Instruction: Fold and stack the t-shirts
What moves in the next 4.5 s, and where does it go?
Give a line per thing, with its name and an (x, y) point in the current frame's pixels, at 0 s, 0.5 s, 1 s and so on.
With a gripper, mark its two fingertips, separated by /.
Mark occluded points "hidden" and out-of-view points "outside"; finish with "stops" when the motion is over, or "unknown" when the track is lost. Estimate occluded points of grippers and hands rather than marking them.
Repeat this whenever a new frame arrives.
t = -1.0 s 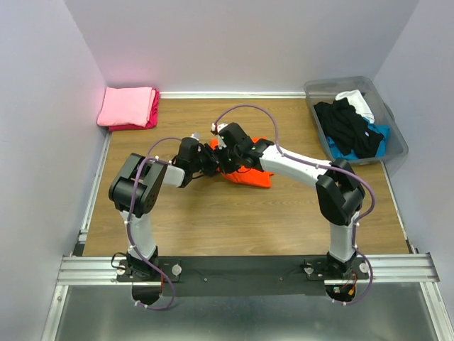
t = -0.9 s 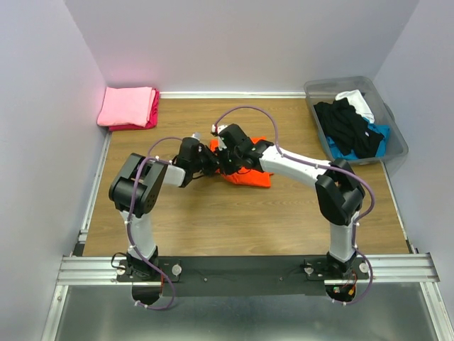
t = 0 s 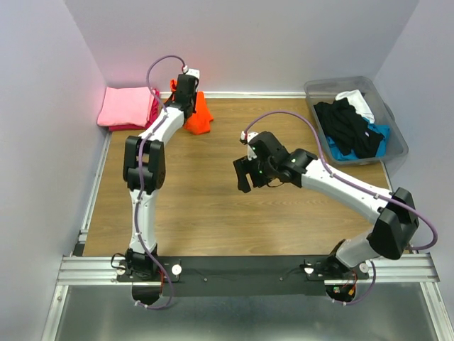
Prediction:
orange t-shirt: (192, 109) (177, 107) (152, 97) (140, 95) (133, 97) (126, 98) stops
robot's left gripper: (184, 106)/(184, 106) (163, 98)/(163, 98) (140, 86)/(140, 86) (123, 84)/(123, 84) (114, 93)/(114, 93) (93, 89)/(108, 91) (100, 76)/(116, 74) (169, 100)/(187, 98) (157, 137)/(180, 131) (114, 166)/(137, 152)
robot's right gripper: (239, 187)/(256, 179) (240, 192)/(257, 184) (235, 190)/(252, 183) (234, 192)/(252, 186) (233, 192)/(250, 186) (233, 194)/(251, 188) (237, 188)/(255, 182) (288, 148)/(313, 149) (354, 154)/(383, 163) (372, 168)/(401, 177)

